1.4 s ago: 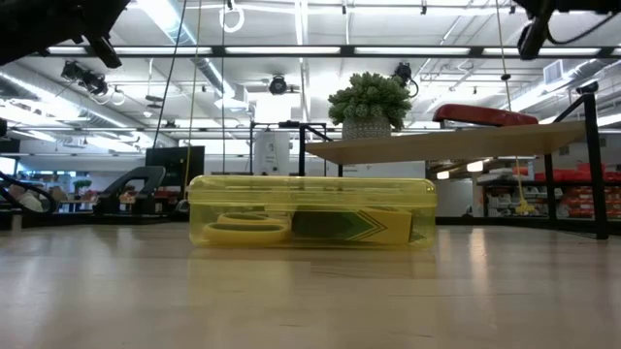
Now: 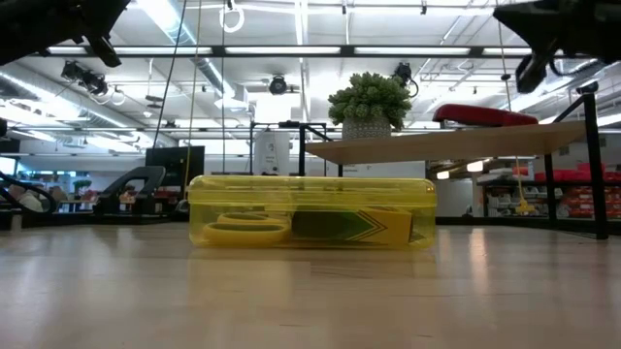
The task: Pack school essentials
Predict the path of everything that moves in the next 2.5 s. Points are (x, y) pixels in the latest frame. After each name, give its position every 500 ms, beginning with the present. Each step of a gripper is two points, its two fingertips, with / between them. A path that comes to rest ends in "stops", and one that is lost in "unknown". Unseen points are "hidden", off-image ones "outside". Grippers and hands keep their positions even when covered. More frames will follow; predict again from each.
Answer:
robot's right gripper: outside/(493, 0) (505, 1)/(504, 1) (498, 48)/(498, 48) (497, 72)/(497, 72) stops

